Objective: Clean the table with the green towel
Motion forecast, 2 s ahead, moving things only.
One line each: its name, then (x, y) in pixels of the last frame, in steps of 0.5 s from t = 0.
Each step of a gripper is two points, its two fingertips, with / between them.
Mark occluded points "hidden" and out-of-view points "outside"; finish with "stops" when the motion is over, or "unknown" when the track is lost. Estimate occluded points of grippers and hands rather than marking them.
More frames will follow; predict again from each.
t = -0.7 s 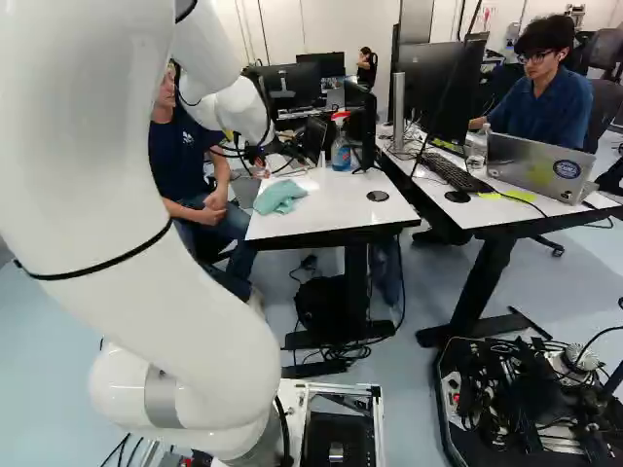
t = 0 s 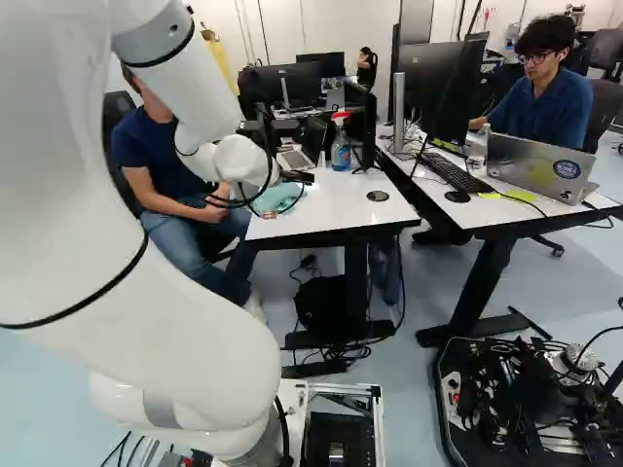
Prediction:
robot's right gripper: (272, 184)/(310, 184) (272, 196)/(312, 196) (271, 206)/(312, 206) (270, 212)/(312, 212) (269, 214)/(312, 214)

